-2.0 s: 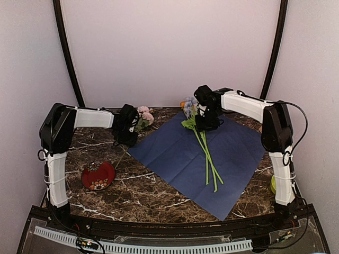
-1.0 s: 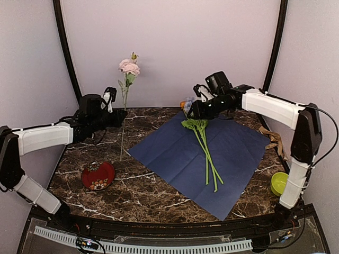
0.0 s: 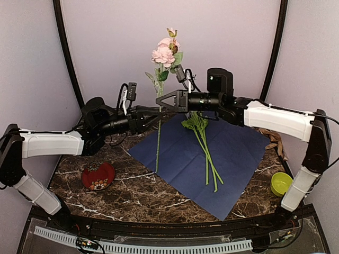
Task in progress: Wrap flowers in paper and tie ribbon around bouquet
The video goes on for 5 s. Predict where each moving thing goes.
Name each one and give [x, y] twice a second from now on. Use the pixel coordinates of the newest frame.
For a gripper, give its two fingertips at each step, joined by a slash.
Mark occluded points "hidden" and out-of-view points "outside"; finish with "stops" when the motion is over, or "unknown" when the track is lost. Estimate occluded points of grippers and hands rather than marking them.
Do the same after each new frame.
pink rose stem: [163, 87] [185, 108] [203, 127] [207, 131] [211, 136] [212, 137] [212, 137] [206, 138] [201, 138] stops
blue wrapping paper: [202, 158] [202, 158] [202, 158] [202, 158] [202, 158] [202, 158] [201, 158] [196, 159] [192, 160] stops
orange flower stem: [198, 137] [198, 137] [198, 137] [198, 137] [198, 137] [198, 137] [197, 137] [191, 137] [187, 138] stops
pale blue flower stem: [200, 137] [200, 137] [200, 137] [200, 137] [200, 137] [200, 137] [200, 137] [194, 137] [189, 138] stops
white flower stem: [202, 133] [202, 133] [202, 133] [202, 133] [202, 133] [202, 133] [202, 133] [197, 134] [192, 135] stops
robot's left gripper: [160, 111]/[162, 115] [145, 114]/[159, 115] [138, 149]/[153, 153] [133, 156]/[148, 162] [133, 153]/[147, 159] [143, 146]/[156, 155] [138, 149]/[151, 157] [119, 149]/[133, 154] [115, 147]/[129, 153] [158, 175]/[159, 195] [173, 202]/[169, 220]
robot's right gripper: [157, 101]/[157, 101] [187, 102]/[188, 102] [204, 127]/[205, 126] [202, 130]/[212, 128] [226, 142]/[237, 141] [231, 151]/[240, 150] [228, 152]/[237, 150] [211, 153]/[220, 152] [221, 149]/[231, 146] [202, 180]/[211, 176] [202, 209]/[216, 201]

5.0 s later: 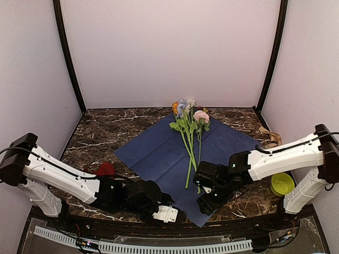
blue wrapping paper: [190, 160] [190, 160] [190, 160] [190, 159] [190, 159] [189, 157] [189, 156] [189, 154] stops
robot's left gripper: [174, 202]/[169, 220] [169, 196]/[167, 217] [173, 199]/[169, 219] [180, 200]/[177, 212] [181, 203]/[181, 203] [179, 205]/[179, 205] [180, 198]/[180, 199] [180, 187]/[180, 188] [178, 184]/[178, 185] [178, 182]/[178, 182] [177, 181]/[177, 181]
robot's right gripper: [202, 211]/[215, 202] [196, 219]/[205, 211] [199, 214]/[199, 213] [196, 213]/[196, 213] [193, 211]/[200, 207] [201, 180]/[207, 180] [212, 185]/[216, 185] [206, 178]/[217, 175] [203, 178]/[211, 175] [203, 182]/[208, 181] [204, 181]/[204, 181]

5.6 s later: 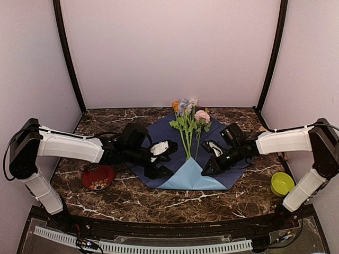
robot's left gripper: [171, 161]/[173, 175] [181, 173]/[182, 183] [174, 179]/[175, 187] [172, 181]/[175, 189] stops
robot's right gripper: [203, 174]/[203, 174] [203, 172]/[203, 172] [205, 173]/[205, 173] [210, 176]/[214, 176] [197, 173]/[197, 173] [191, 187]/[192, 187] [201, 189]/[201, 189] [212, 189]/[213, 189] [227, 192]/[228, 192] [209, 179]/[210, 178] [206, 191]/[206, 190]

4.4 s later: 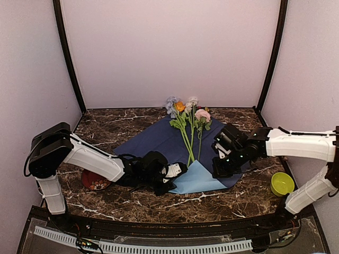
robot's left gripper: [171, 181]/[174, 189] [171, 181]/[174, 189] [166, 181]/[169, 188] [185, 188]/[185, 189] [175, 193]/[175, 194] [159, 192]/[159, 193] [139, 179]/[146, 183] [139, 185]/[153, 183] [152, 187]/[168, 179] [156, 193]/[169, 183] [158, 190]/[163, 186]
robot's right gripper: [214, 176]/[215, 176] [204, 187]/[204, 187] [209, 192]/[209, 192] [209, 192]/[209, 192] [209, 192]/[209, 192] [209, 192]/[209, 192] [209, 192]/[209, 192] [210, 191]/[210, 191] [209, 188]/[209, 188] [208, 187]/[209, 187] [205, 187]/[205, 187]

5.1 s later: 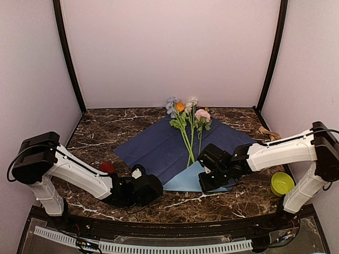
blue wrapping paper: [189, 153] [189, 153] [189, 153] [189, 153] [194, 151] [201, 152] [208, 152] stops
robot's left gripper: [158, 190]/[162, 187] [158, 189]/[161, 187] [158, 188]/[164, 183] [160, 186]/[160, 186] [169, 174]/[170, 174] [182, 173]/[182, 173] [192, 178]/[192, 178] [195, 182]/[196, 183] [196, 183]/[197, 183] [197, 181]/[204, 189] [198, 171]/[201, 175]
robot's right gripper: [202, 186]/[203, 186] [181, 186]/[182, 186] [184, 191]/[184, 191] [183, 191]/[183, 191] [183, 190]/[183, 190] [187, 182]/[188, 182] [207, 166]/[208, 166] [211, 142]/[222, 147] [207, 152]/[212, 155] [214, 153]/[214, 153] [213, 155]/[213, 155]

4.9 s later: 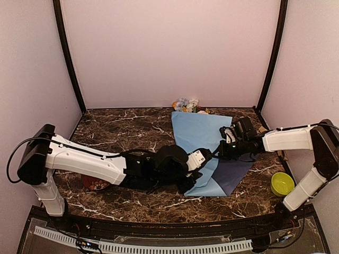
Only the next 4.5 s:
robot's left gripper: [198, 170]/[201, 175] [196, 184]/[198, 187] [196, 190]/[198, 194] [198, 193]/[199, 196] [198, 194]/[198, 196] [200, 190]/[201, 192] [189, 190]/[190, 191] [190, 193]/[190, 194] [192, 199]/[192, 200] [191, 161]/[191, 161]
robot's right gripper: [213, 155]/[213, 155] [212, 155]/[213, 155] [212, 153]/[216, 154] [214, 144]/[220, 145] [206, 171]/[207, 172] [206, 176]/[207, 176] [206, 176]/[207, 176] [196, 162]/[197, 162] [192, 188]/[193, 188] [192, 188]/[192, 188]

